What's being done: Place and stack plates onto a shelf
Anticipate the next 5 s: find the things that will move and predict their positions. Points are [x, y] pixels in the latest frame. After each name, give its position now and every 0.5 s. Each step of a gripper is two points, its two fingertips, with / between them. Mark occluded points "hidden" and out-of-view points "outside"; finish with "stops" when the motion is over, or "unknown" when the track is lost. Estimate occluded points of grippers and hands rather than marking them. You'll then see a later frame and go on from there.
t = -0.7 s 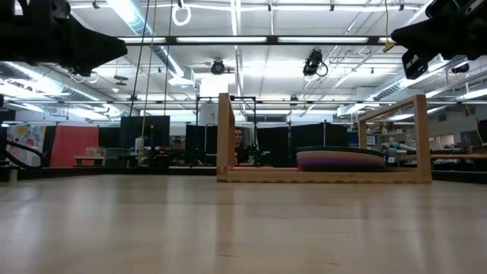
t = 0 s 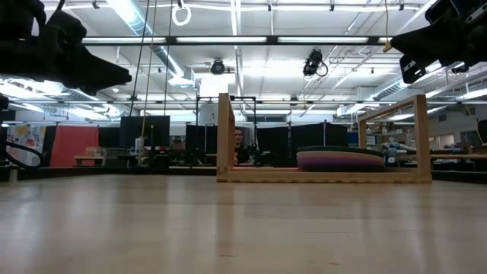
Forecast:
robot's left gripper: [131, 78]/[128, 74] [131, 74]/[125, 69] [131, 74]/[126, 69] [131, 76]/[125, 71] [131, 76]/[125, 72] [131, 74]/[126, 69] [131, 72]/[126, 67] [131, 72]/[126, 66] [131, 72]/[126, 66] [131, 72]/[126, 66] [131, 67]/[125, 62]
robot's right gripper: [392, 43]/[390, 45] [390, 45]/[388, 46] [381, 67]/[380, 68] [372, 93]/[371, 94] [371, 95]/[371, 96] [371, 95]/[371, 96] [373, 80]/[372, 81] [374, 72]/[373, 74] stops

